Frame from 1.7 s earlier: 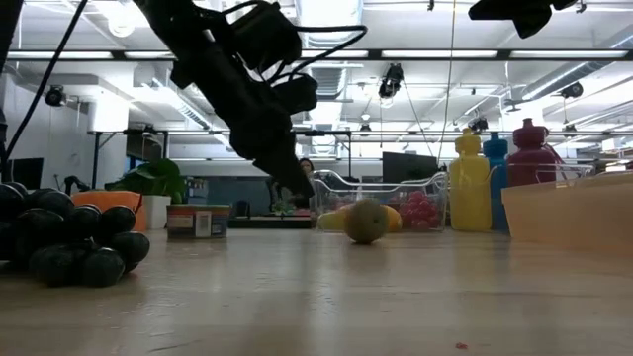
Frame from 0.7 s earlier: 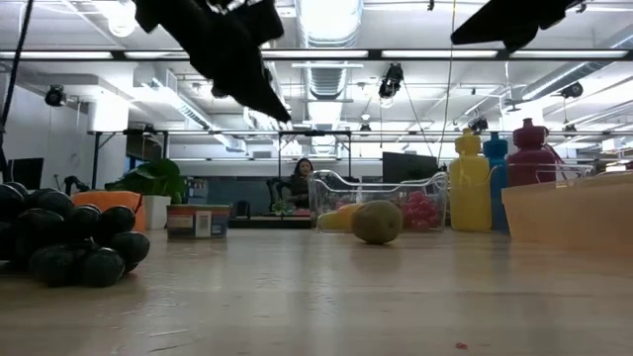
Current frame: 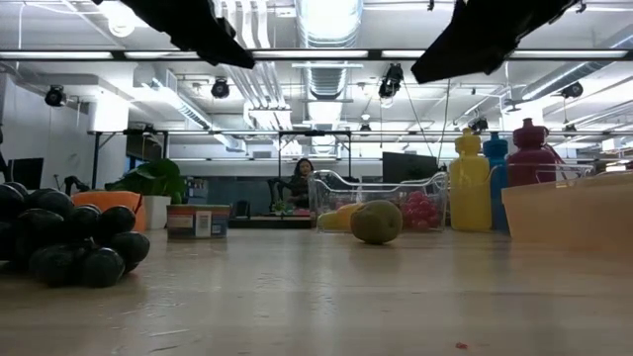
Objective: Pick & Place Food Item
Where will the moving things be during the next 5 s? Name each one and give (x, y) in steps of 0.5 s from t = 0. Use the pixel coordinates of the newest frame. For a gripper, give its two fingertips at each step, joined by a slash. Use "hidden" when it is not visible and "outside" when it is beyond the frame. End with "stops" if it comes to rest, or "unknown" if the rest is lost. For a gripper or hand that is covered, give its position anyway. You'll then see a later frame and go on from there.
brown kiwi fruit: (376, 222) (376, 222) (376, 222) (376, 222) (377, 222) (377, 221) (370, 212) (358, 171) (357, 148) (344, 163) (340, 200)
robot's right gripper: (413, 73)/(417, 81) (397, 103)/(409, 118) (371, 160)/(397, 169) (354, 204)/(383, 205) (354, 218)/(381, 217) (357, 233)/(379, 229) (360, 230)/(374, 227) (344, 179)/(358, 176) (345, 156)/(356, 153) (333, 165)/(343, 166) (332, 165)/(343, 165)

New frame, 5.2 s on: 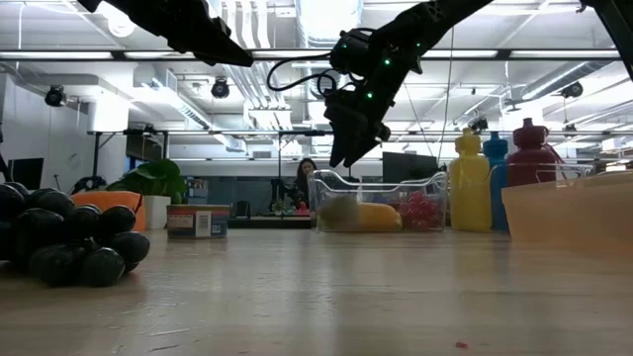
short labelled tin can: (198, 222) (198, 222) (198, 222) (198, 222) (198, 222) (198, 222) (198, 222) (198, 222) (206, 222) (214, 222) (220, 222)
robot's left gripper: (252, 62)/(247, 58) (249, 66)/(244, 63) (243, 79)/(238, 78) (217, 116)/(212, 115) (209, 162)/(205, 164) (208, 197)/(205, 199) (207, 200)/(205, 201) (201, 206)/(199, 207) (207, 208)/(205, 209) (231, 213)/(230, 215) (248, 213)/(245, 214)
robot's right gripper: (331, 165)/(344, 165) (330, 153)/(346, 156) (334, 118)/(347, 119) (358, 92)/(369, 96) (356, 80)/(367, 91) (359, 62)/(366, 77) (358, 61)/(366, 77) stops

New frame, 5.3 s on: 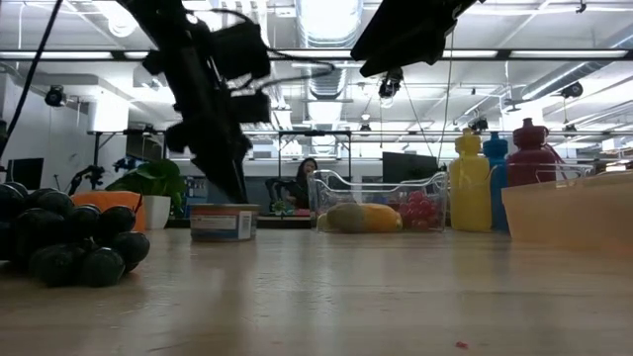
short labelled tin can: (224, 222) (224, 222) (225, 222) (235, 222) (254, 223) (277, 223) (309, 223) (318, 223) stops
robot's left gripper: (246, 198)/(242, 200) (213, 178)/(211, 181) (196, 203)/(192, 206) (205, 213)/(201, 215) (219, 224)/(214, 226) (244, 235)/(239, 238) (272, 220)/(267, 223) (282, 218)/(277, 222) (305, 225)/(298, 230) (298, 220)/(291, 225) (276, 211)/(271, 217)

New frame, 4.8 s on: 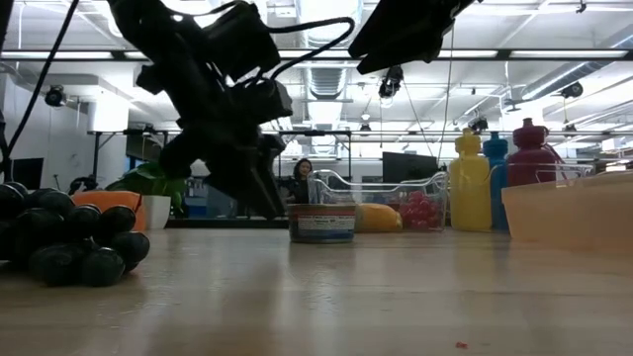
short labelled tin can: (322, 223) (322, 223) (336, 223) (344, 223) stops
robot's left gripper: (282, 212)/(274, 215) (285, 205)/(283, 210) (300, 207)/(298, 212) (302, 204)/(298, 209) (273, 127)/(268, 128) (247, 71)/(241, 68) stops
robot's right gripper: (352, 55)/(360, 71) (352, 55)/(359, 70) (351, 53)/(359, 70) (352, 55)/(359, 70) (358, 66)/(364, 78) (373, 127)/(379, 132) (378, 148)/(380, 149) (366, 189)/(366, 189) (367, 199)/(368, 200) stops

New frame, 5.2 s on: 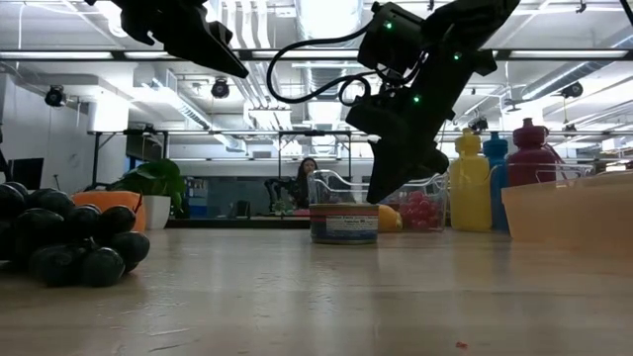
short labelled tin can: (344, 223) (344, 223) (344, 223) (346, 223) (347, 223) (348, 222) (349, 222) (365, 205) (368, 206) (383, 206) (380, 207)
robot's right gripper: (370, 202)/(370, 202) (370, 202)/(370, 202) (370, 202)/(370, 203) (371, 204)/(372, 204) (373, 205)/(373, 205) (377, 207)/(377, 207) (377, 207)/(378, 207) (387, 214)/(387, 214) (387, 215)/(387, 215) (400, 227)/(401, 227) (400, 226)/(400, 226)

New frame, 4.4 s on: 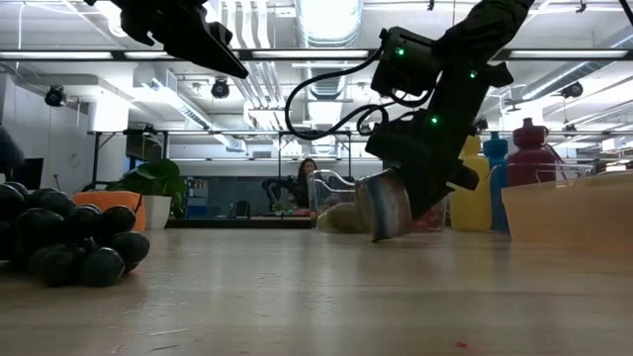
robot's right gripper: (400, 227)/(401, 227) (400, 226)/(400, 226) (401, 207)/(402, 207) (400, 163)/(400, 163) (388, 129)/(389, 129) (382, 123)/(382, 124) (378, 120)/(380, 121) (379, 126)/(386, 129) (372, 127)/(381, 131) (367, 119)/(379, 126) (369, 121)/(390, 132)

